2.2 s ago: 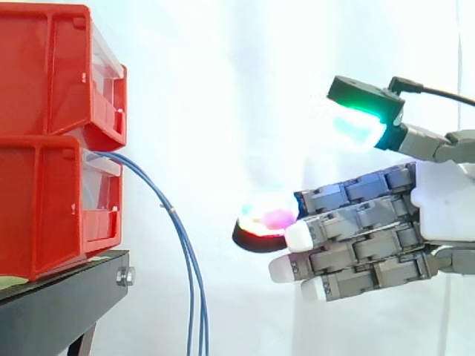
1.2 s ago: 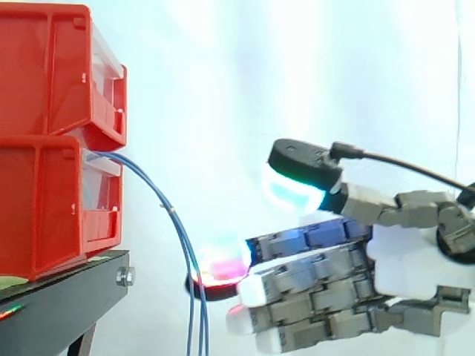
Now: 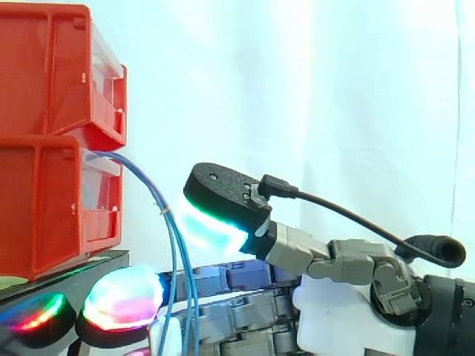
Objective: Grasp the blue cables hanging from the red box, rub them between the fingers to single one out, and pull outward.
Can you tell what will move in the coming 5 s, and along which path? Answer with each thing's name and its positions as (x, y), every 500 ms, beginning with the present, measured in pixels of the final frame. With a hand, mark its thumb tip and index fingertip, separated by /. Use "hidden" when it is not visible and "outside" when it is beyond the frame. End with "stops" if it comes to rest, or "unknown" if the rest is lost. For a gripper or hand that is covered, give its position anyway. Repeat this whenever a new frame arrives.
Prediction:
blue cable: (180, 236) (190, 237) (203, 236) (223, 223) (239, 210) (251, 200) (253, 181) (249, 191) (247, 190) (250, 192) (252, 192)
blue cable: (177, 236) (187, 237) (200, 236) (220, 223) (235, 209) (245, 199) (241, 175) (238, 186) (239, 187) (250, 195) (257, 199)
blue cable: (171, 237) (182, 238) (194, 238) (215, 224) (232, 208) (242, 197) (245, 179) (243, 190) (243, 191) (246, 193) (248, 194)
five-fingered robot hand: (187, 217)/(95, 304) (182, 208)/(85, 304) (190, 208)/(104, 308) (214, 190)/(147, 287) (228, 164)/(170, 254) (230, 147)/(177, 224) (220, 131)/(173, 185) (228, 168)/(182, 192) (236, 178)/(186, 194) (240, 182)/(194, 194) (245, 184)/(202, 194)

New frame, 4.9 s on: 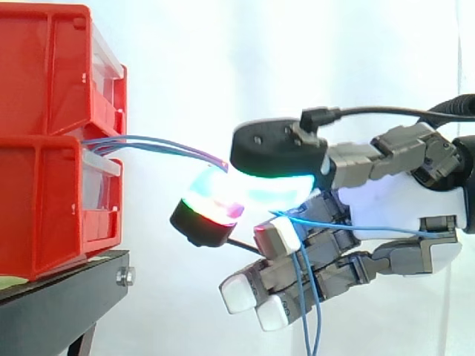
blue cable: (252, 193) (253, 189) (254, 188) (256, 187) (255, 185) (254, 187) (255, 189) (255, 188) (254, 184) (255, 188) (261, 185)
blue cable: (258, 202) (255, 194) (257, 193) (264, 206) (261, 206) (254, 190) (262, 199) (265, 201) (251, 186) (254, 191) (235, 206)
blue cable: (248, 194) (248, 191) (249, 187) (251, 189) (251, 187) (251, 187) (251, 191) (250, 191) (250, 185) (251, 190) (246, 205)
five-fingered robot hand: (243, 185)/(200, 194) (243, 173)/(205, 194) (232, 156)/(206, 193) (239, 175)/(205, 190) (243, 170)/(204, 188) (236, 146)/(205, 192) (239, 171)/(207, 191) (243, 175)/(207, 191) (235, 141)/(205, 191) (235, 160)/(210, 191) (249, 182)/(204, 187)

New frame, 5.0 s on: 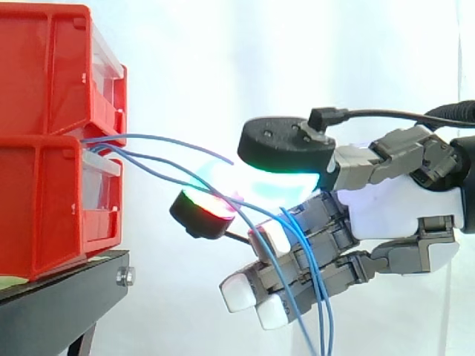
blue cable: (261, 185) (258, 190) (257, 196) (255, 202) (265, 199) (294, 181) (306, 162) (298, 149) stops
blue cable: (235, 206) (227, 206) (219, 210) (210, 213) (192, 217) (160, 223) (153, 227) (170, 226) (167, 225) stops
blue cable: (246, 205) (245, 206) (244, 211) (243, 215) (221, 222) (169, 231) (146, 236) (155, 237) (151, 237) stops
five-fingered robot hand: (249, 182)/(204, 187) (235, 134)/(206, 191) (240, 155)/(217, 203) (244, 176)/(228, 214) (259, 183)/(247, 214) (287, 168)/(279, 196) (300, 151)/(294, 177) (294, 138)/(286, 164) stops

